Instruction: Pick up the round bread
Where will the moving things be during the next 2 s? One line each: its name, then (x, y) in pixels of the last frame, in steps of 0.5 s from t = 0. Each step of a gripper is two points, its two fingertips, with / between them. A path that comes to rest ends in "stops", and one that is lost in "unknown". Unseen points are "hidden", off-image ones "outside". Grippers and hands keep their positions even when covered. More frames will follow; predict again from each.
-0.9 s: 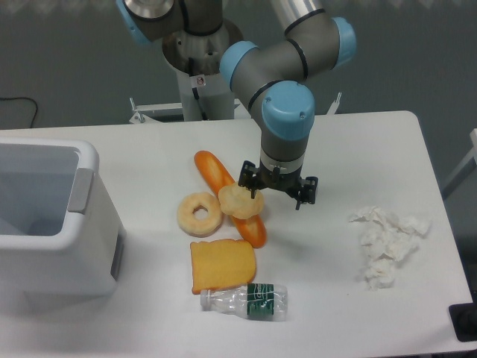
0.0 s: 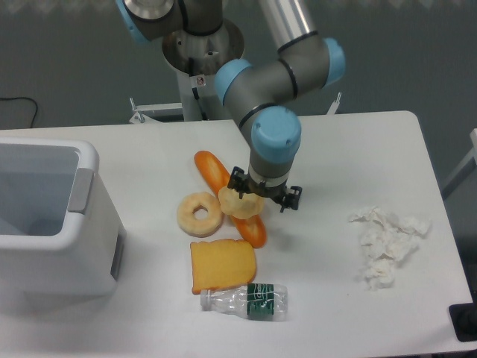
pale round bread bun: (241, 201) (237, 202) (237, 204) (243, 203) (276, 203)
black robot gripper: (241, 199)/(282, 212) (228, 197)/(267, 210) (230, 199)/(261, 209) (251, 202)/(260, 205) (286, 198)/(295, 201)

